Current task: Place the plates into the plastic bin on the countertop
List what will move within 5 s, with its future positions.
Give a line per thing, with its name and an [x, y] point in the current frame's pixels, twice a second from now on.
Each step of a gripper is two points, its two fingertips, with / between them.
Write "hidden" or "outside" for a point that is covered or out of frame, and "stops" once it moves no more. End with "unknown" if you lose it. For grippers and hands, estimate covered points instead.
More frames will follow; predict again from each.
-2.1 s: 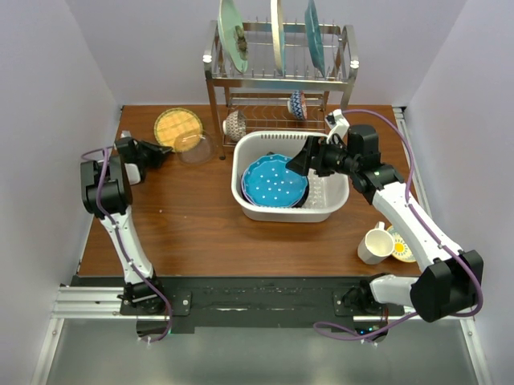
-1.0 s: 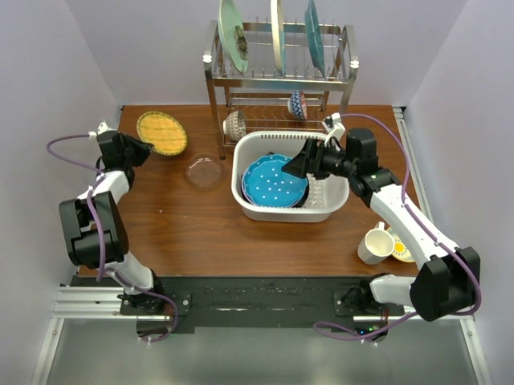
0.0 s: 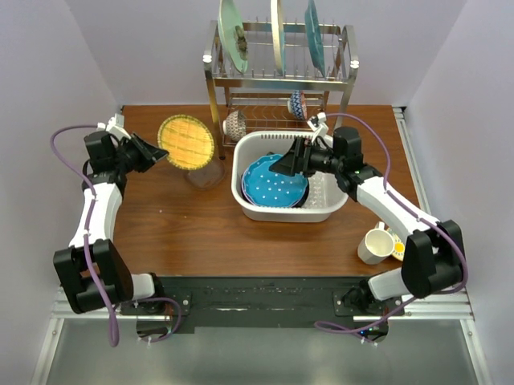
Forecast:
yellow woven-pattern plate: [186, 142] [197, 148] [213, 156] [228, 161] [228, 162] [231, 164] [246, 164] [265, 163] [271, 169] [276, 174] [279, 176]
robot's left gripper: [166, 152]/[167, 152] [172, 157]/[173, 157] [190, 162]/[190, 162] [202, 165]/[203, 164] [196, 166]/[210, 164] [176, 162]/[197, 157] [149, 167]/[176, 158] [152, 168]/[178, 159] [157, 169]/[182, 161] [165, 175]/[190, 169] [168, 175]/[192, 169]
robot's right gripper: [270, 168]/[283, 168] [252, 172]/[264, 172] [245, 171]/[255, 171] [245, 170]/[248, 170] [245, 170]/[246, 170] [246, 171]/[247, 171] [265, 169]/[266, 169] [282, 171]/[282, 171] [287, 180]/[288, 180] [291, 183]/[292, 183] [295, 183]/[303, 184]

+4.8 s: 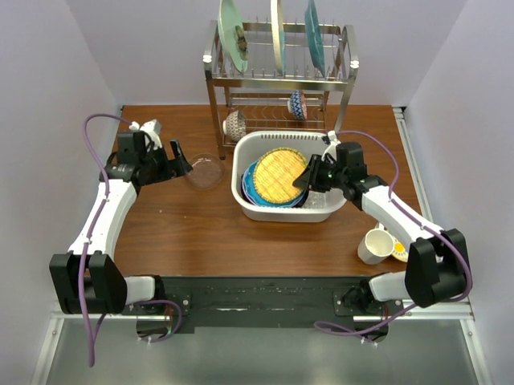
clear glass plate: [204, 171] [204, 171] [204, 171] [206, 170] [209, 171] [198, 169] [199, 154] [216, 155] [238, 167] [254, 172] [259, 175]
robot's left gripper: [167, 175]/[192, 168] [168, 177]/[192, 170] [174, 186]/[195, 175] [185, 188]/[196, 180] [193, 180]/[193, 180] [181, 177]/[181, 177] [180, 161]/[180, 161] [195, 157]/[195, 157] [219, 164]/[219, 164] [234, 167]/[234, 167] [233, 163]/[246, 169]
robot's right gripper: [294, 183]/[299, 184] [301, 184]/[315, 185] [307, 175]/[330, 176] [305, 174]/[328, 174] [303, 174]/[325, 174] [299, 173]/[320, 172] [288, 166]/[306, 166] [274, 170]/[288, 170] [264, 175]/[279, 174] [264, 175]/[275, 175] [271, 174]/[272, 175]

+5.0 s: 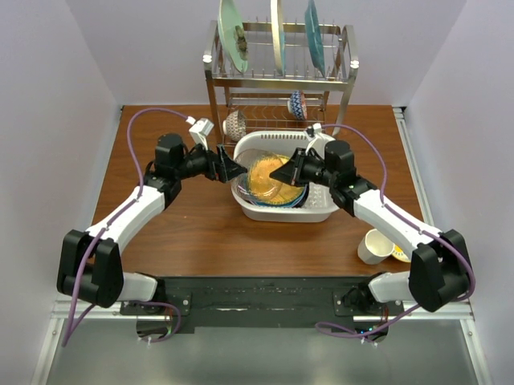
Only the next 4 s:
clear glass plate: [259, 175] [260, 176] [266, 176] [271, 175] [275, 177] stops
robot's left gripper: [232, 163]/[247, 169] [220, 161]/[240, 165] [208, 160]/[232, 165] [210, 162]/[234, 167] [211, 163]/[235, 168] [212, 162]/[235, 167] [208, 163]/[233, 168] [203, 163]/[228, 167] [194, 164]/[221, 166]
robot's right gripper: [271, 175]/[272, 175] [271, 176]/[272, 176] [283, 175]/[284, 175] [287, 176]/[288, 176] [282, 178]/[301, 180] [288, 174]/[311, 176] [296, 172]/[321, 173] [323, 168]/[352, 172] [357, 173]/[389, 181]

